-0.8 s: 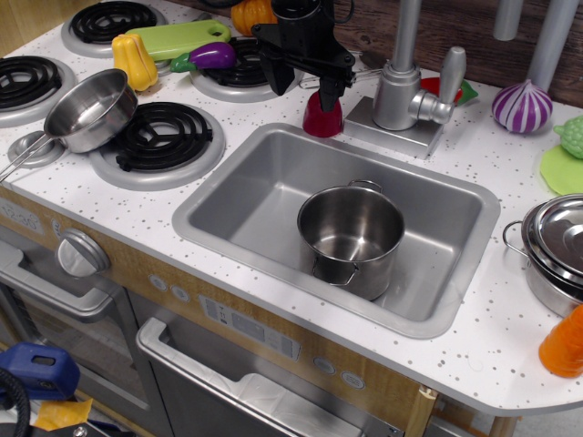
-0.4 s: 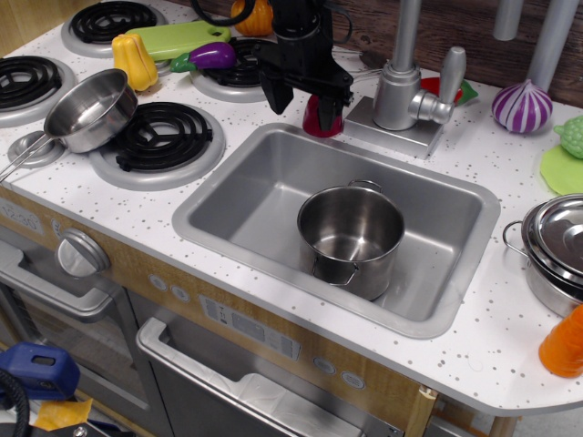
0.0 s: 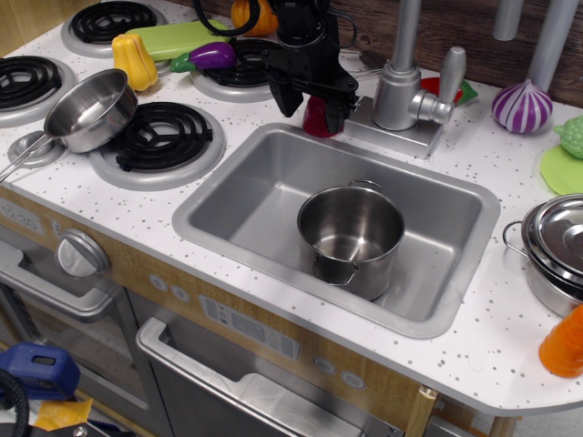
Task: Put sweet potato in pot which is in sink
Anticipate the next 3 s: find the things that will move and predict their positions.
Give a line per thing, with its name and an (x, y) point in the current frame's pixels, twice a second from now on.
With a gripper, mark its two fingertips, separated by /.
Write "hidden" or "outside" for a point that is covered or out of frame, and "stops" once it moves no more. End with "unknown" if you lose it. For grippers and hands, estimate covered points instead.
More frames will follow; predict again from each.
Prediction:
dark red toy sweet potato: (322, 115) (321, 114) (320, 113) (318, 112) (320, 113) (336, 147) (338, 165)
black robot gripper: (288, 116)/(334, 132) (290, 113)/(333, 129) (292, 110)/(333, 127) (294, 108)/(332, 124) (296, 108)/(338, 127) (309, 146)/(360, 160) (310, 164)/(365, 177)

